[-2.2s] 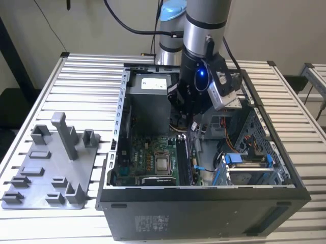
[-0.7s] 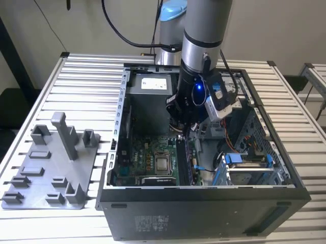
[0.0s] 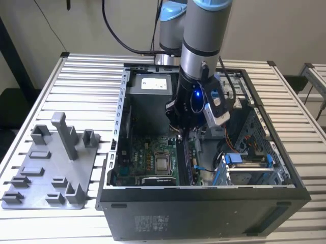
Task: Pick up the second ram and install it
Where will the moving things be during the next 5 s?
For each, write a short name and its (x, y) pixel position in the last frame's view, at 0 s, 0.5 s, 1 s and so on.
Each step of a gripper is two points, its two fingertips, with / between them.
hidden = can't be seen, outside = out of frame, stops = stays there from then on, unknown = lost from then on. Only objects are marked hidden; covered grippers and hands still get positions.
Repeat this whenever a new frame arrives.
RAM stick: (185, 150) (185, 152) (184, 154) (183, 156) (182, 158) (182, 159) (182, 160) (181, 162) stops
black robot gripper: (183, 145)/(186, 145) (183, 147)/(186, 147) (182, 149)/(185, 149) (181, 151)/(184, 151) (180, 153)/(183, 153) (180, 155)/(183, 155) (179, 157)/(183, 157) (179, 158)/(182, 158) stops

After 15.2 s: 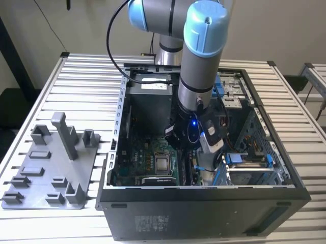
black robot gripper: (181, 161)/(184, 161) (181, 160)/(185, 160) (182, 160)/(185, 160) (182, 160)/(185, 160) (182, 160)/(185, 160) (182, 161)/(185, 161) (182, 161)/(185, 161) (182, 160)/(185, 160) (181, 158)/(186, 158) (181, 156)/(186, 156) (181, 154)/(187, 154)

